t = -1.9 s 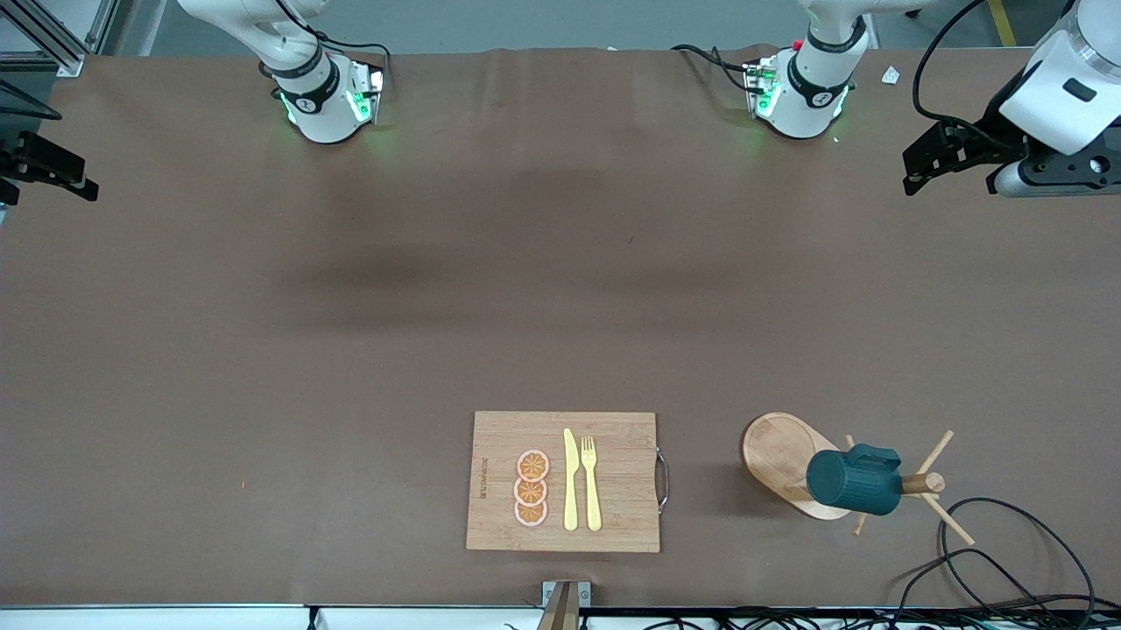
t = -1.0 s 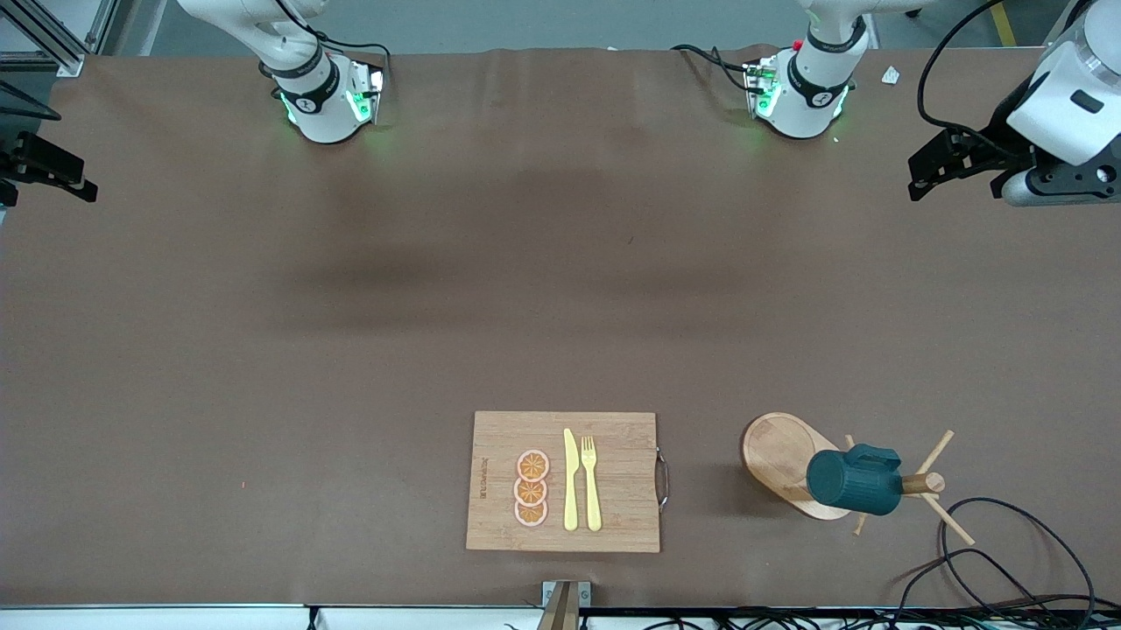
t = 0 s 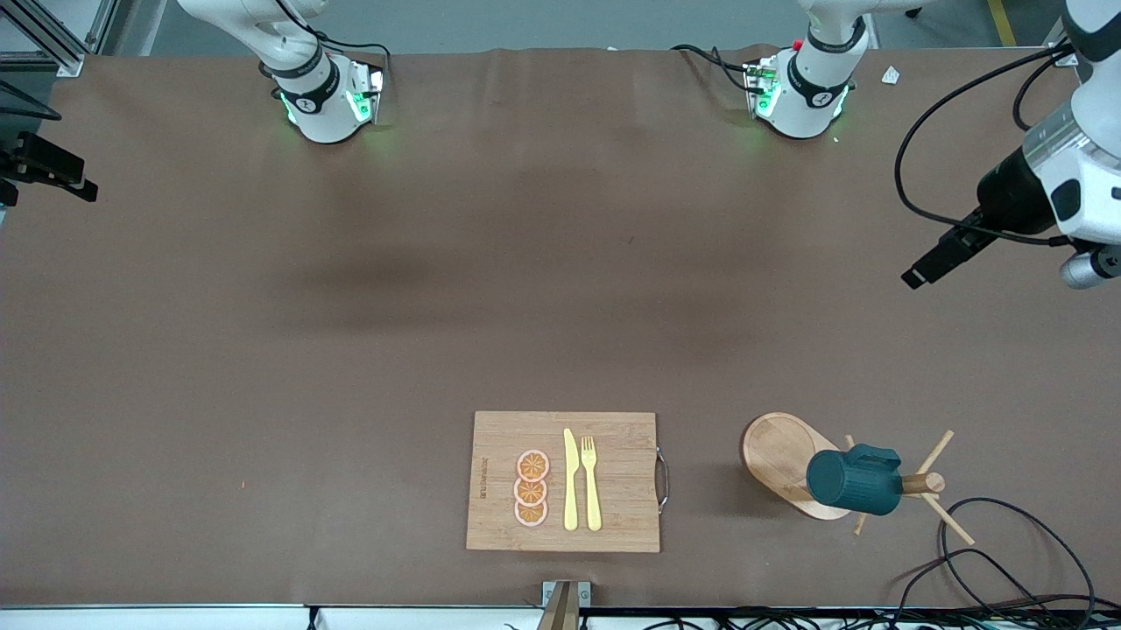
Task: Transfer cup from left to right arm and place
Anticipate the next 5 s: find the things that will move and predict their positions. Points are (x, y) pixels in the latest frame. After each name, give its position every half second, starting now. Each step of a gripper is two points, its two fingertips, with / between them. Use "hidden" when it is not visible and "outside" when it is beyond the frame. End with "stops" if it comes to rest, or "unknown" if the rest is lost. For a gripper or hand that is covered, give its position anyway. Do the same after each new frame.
robot's left gripper: (909, 282)/(951, 246) (919, 335)/(934, 290) (907, 372)/(904, 320) (916, 394)/(911, 340) (907, 425)/(898, 370) (909, 458)/(886, 401) (885, 477)/(862, 422) (886, 495)/(861, 440) (874, 503)/(851, 448) (873, 507)/(849, 453) (866, 510)/(845, 463)

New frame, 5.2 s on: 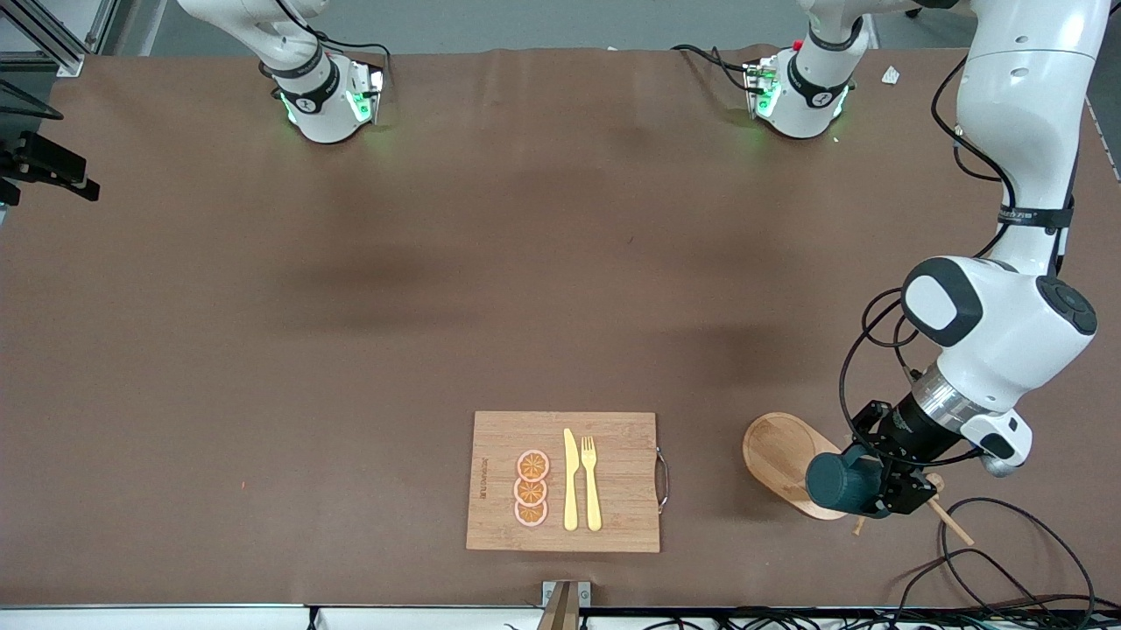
dark teal cup: (851, 483) (852, 485) (836, 480) (783, 456) (715, 420) (655, 383) (601, 353) (561, 319) (564, 293) (565, 271) (563, 262)
robot's left gripper: (866, 510)/(846, 463) (868, 513)/(847, 466) (857, 511)/(837, 463) (797, 486)/(786, 439) (703, 439)/(722, 401) (637, 395)/(674, 368) (576, 359)/(619, 341) (539, 324)/(580, 310) (542, 289)/(580, 274) (548, 279)/(585, 266) (541, 267)/(582, 253)
robot's right gripper: (20, 198)/(94, 194) (20, 198)/(94, 194) (20, 198)/(94, 194) (20, 198)/(95, 194) (20, 198)/(95, 194) (21, 198)/(95, 194) (19, 198)/(93, 193) (8, 198)/(84, 194) (7, 208)/(83, 205) (49, 256)/(117, 255) (81, 314)/(144, 313)

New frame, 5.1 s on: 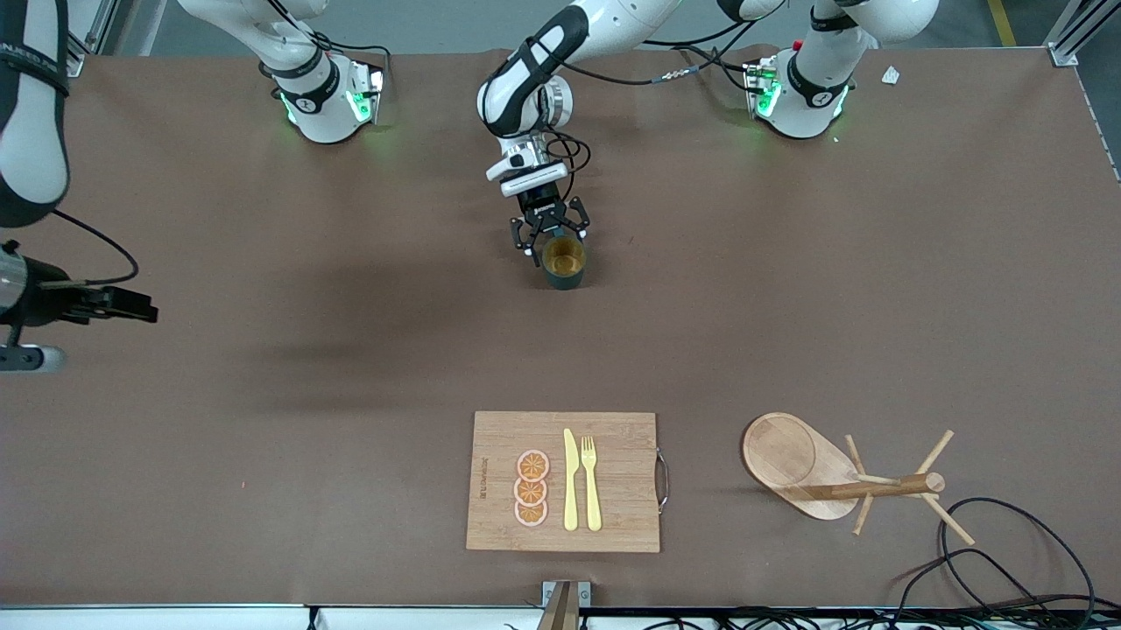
dark teal cup: (562, 261) (562, 261) (562, 261) (562, 261) (562, 261) (562, 261) (562, 261) (561, 264) (520, 284) (399, 310) (272, 332)
robot's left gripper: (540, 264)/(581, 251) (540, 240)/(579, 223) (533, 192)/(571, 170) (554, 155)/(596, 126) (626, 151)/(676, 115) (725, 185)/(787, 149) (834, 233)/(907, 204) (892, 239)/(977, 227) (918, 227)/(1006, 225) (963, 218)/(1047, 215) (965, 211)/(1046, 213)
robot's right gripper: (88, 317)/(151, 316) (208, 333)/(265, 337) (328, 336)/(381, 333) (425, 313)/(473, 306) (479, 290)/(525, 282) (501, 273)/(547, 263) (520, 268)/(558, 260) (538, 268)/(542, 267) (504, 289)/(506, 288) (383, 336)/(385, 334) (249, 356)/(250, 354)

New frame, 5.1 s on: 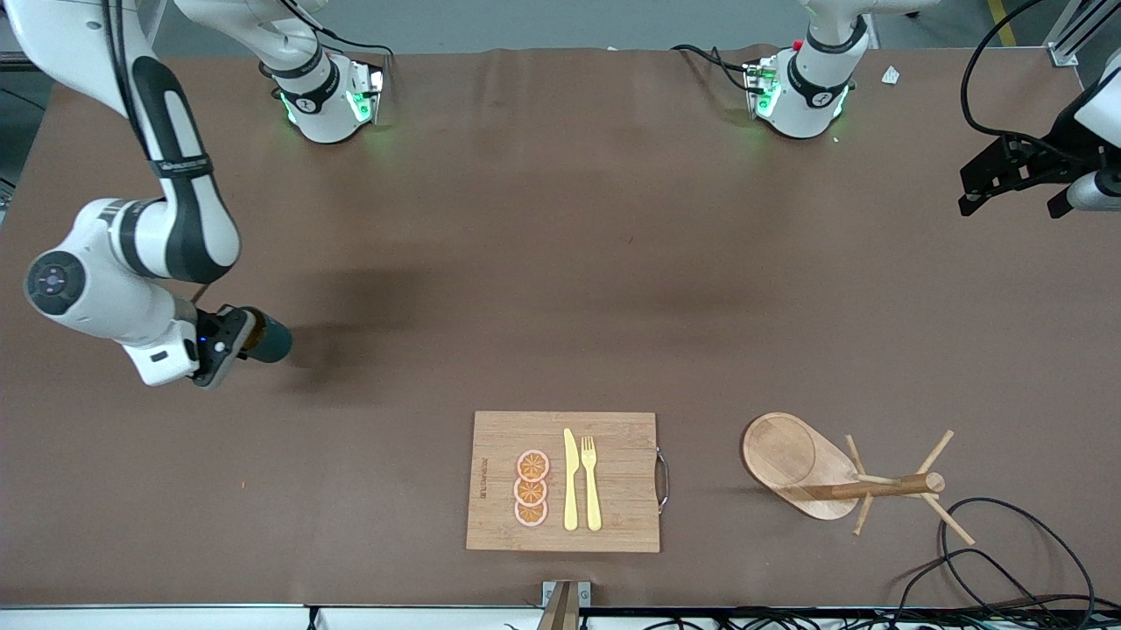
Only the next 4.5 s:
robot's left gripper: (963, 211)/(1045, 213) (953, 208)/(1034, 212) (940, 204)/(1021, 210) stops
robot's right gripper: (240, 356)/(241, 354) (219, 352)/(219, 349) (231, 351)/(235, 341) (194, 350)/(215, 306) (101, 321)/(149, 280) (85, 300)/(148, 283) (36, 285)/(110, 269) (56, 265)/(128, 264) (49, 235)/(120, 236) (31, 207)/(101, 209)

